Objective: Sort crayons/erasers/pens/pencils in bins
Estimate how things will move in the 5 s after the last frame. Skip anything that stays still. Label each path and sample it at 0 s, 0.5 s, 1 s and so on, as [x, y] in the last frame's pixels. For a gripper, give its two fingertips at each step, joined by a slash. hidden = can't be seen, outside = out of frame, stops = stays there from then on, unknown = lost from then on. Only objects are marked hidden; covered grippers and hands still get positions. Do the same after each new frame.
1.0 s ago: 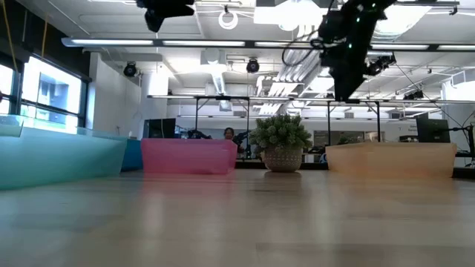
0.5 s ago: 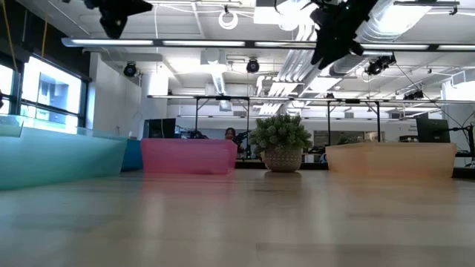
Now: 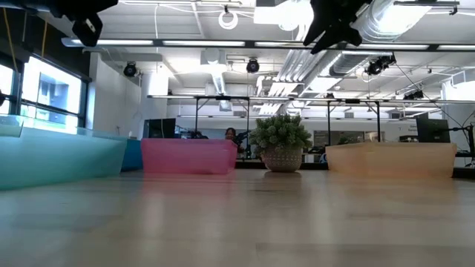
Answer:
robot's left gripper: [119, 3]/[119, 2] [107, 14]/[107, 14] [114, 32]/[114, 32] [124, 60]/[124, 60] [125, 67]/[125, 67] stops
robot's right gripper: [305, 47]/[312, 54] [317, 21]/[323, 30] outside/[360, 2] outside/[390, 3] [373, 19]/[374, 30] [360, 50]/[360, 61] [358, 66]/[356, 78] [356, 77]/[355, 88] [357, 83]/[356, 93] stops

